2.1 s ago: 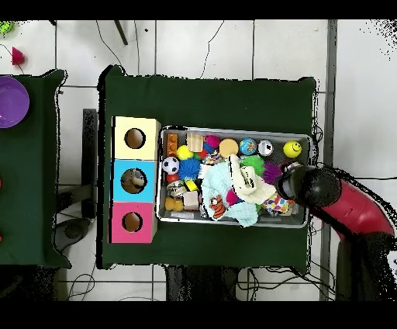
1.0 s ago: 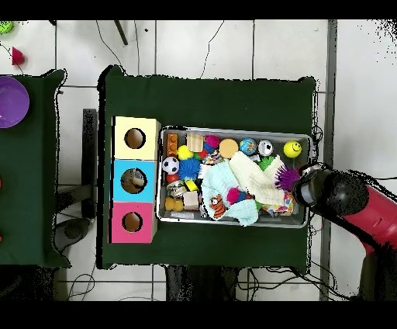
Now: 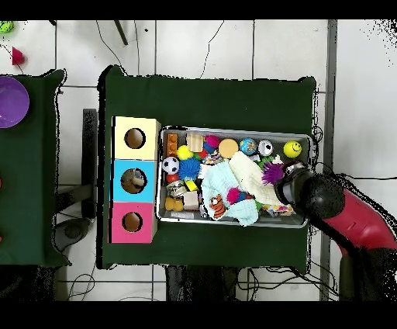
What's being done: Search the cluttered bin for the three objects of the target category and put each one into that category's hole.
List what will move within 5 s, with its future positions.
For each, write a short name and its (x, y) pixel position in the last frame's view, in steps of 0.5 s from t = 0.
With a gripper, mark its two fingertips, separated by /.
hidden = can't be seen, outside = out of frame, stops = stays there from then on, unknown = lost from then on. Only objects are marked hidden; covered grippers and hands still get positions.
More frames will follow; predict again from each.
purple spiky ball: (274, 173) (262, 168) stops
gripper: (293, 173)/(293, 173) (280, 169)/(280, 169) (271, 167)/(273, 171) (272, 162)/(276, 172) (290, 165)/(294, 177) (309, 176)/(313, 188) (295, 185)/(299, 197) (275, 186)/(279, 198) (274, 183)/(278, 194) stops

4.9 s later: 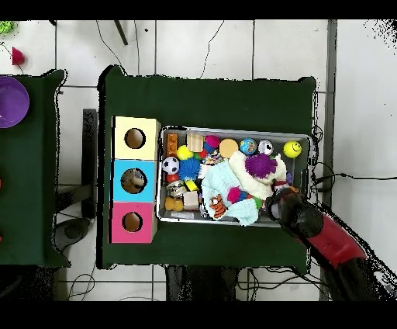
gripper: (276, 183)/(279, 193) (275, 187)/(275, 187) (271, 189)/(271, 189) (274, 192)/(274, 192) (283, 190)/(283, 190) (289, 196)/(289, 196) (304, 196)/(304, 196) (319, 176)/(319, 176) (319, 165)/(324, 178) (298, 174)/(303, 187) (286, 171)/(292, 183)

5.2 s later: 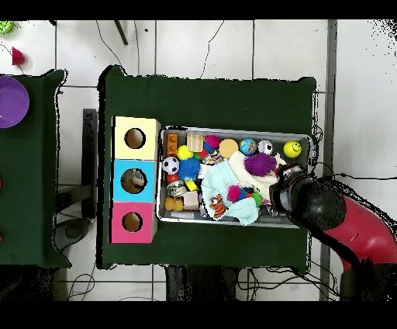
cream knitted cloth with colourful pompoms: (262, 178) (262, 178) (261, 178) (259, 178) (260, 178) (262, 177) (269, 177) (282, 179) (294, 179) stops
light blue cloth with tiger patch: (227, 194) (227, 194) (227, 194) (227, 194) (227, 194) (228, 193) (231, 193) (236, 194) stops
colourful polka-dot cloth: (279, 195) hidden (279, 195) (279, 195) (279, 194) (283, 192) (289, 192) hidden hidden hidden hidden
gripper: (287, 168)/(292, 180) (280, 170)/(285, 181) (265, 185)/(270, 195) (256, 193)/(260, 203) (255, 191)/(259, 201) (262, 190)/(262, 190) (273, 187)/(273, 187) (294, 192)/(294, 192) (313, 188)/(313, 188) (317, 187)/(317, 187) (311, 194)/(311, 194)

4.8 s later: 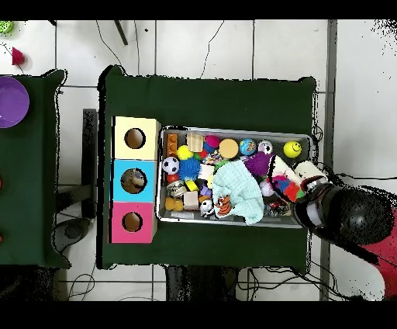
cream knitted cloth with colourful pompoms: (296, 178) (293, 178) (290, 176) (266, 166) (247, 156) (221, 150) (196, 150) (188, 150) (190, 148) (191, 145) (192, 143)
colourful polka-dot cloth: hidden (279, 189) (275, 186) (259, 176) (248, 171) hidden hidden hidden hidden hidden hidden
gripper: (313, 191)/(313, 191) (312, 194)/(312, 194) (309, 192)/(309, 192) (285, 181)/(285, 181) (263, 166)/(263, 166) (232, 159)/(232, 159) (201, 162)/(201, 162) (187, 162)/(187, 162) (185, 157)/(188, 168) (188, 154)/(191, 167) (225, 156)/(226, 169)

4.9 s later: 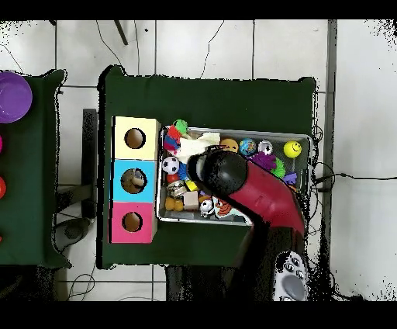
small orange basketball: (290, 194) hidden (290, 194) (290, 194) (290, 194) (290, 194) (290, 194) (289, 193) (289, 192) (291, 188) (292, 182)
purple toy block: (288, 179) hidden (288, 179) (288, 179) (288, 179) (288, 179) (288, 179) (288, 179) (289, 178) (289, 173) (288, 166)
shiny dark patterned object: hidden hidden hidden hidden hidden hidden hidden (278, 208) (280, 206) (281, 202) (278, 194)
gripper: (219, 155)/(220, 169) (267, 169)/(265, 183) (281, 183)/(280, 196) (270, 186)/(271, 199) (271, 195)/(272, 206) (277, 201)/(279, 212) (277, 200)/(280, 211) (280, 204)/(283, 215) (282, 204)/(285, 214) (283, 200)/(287, 210) (275, 182)/(279, 191)

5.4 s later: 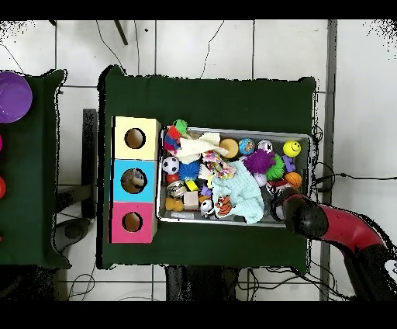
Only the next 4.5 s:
small orange basketball: (293, 180) (295, 180) hidden (280, 209) (282, 210) (282, 210) hidden hidden hidden hidden
white golf ball: (259, 179) (262, 184) (264, 186) (264, 186) (264, 186) hidden hidden hidden (264, 187) (264, 187)
shiny dark patterned object: (279, 189) (277, 185) (276, 179) hidden hidden hidden hidden (288, 195) stops
gripper: (278, 180)/(282, 190) (280, 175)/(284, 186) (283, 167)/(287, 178) (285, 161)/(289, 173) (282, 157)/(286, 169) (267, 163)/(271, 175) (244, 166)/(248, 178) (240, 170)/(243, 181) (237, 185)/(240, 195) (239, 190)/(240, 194)

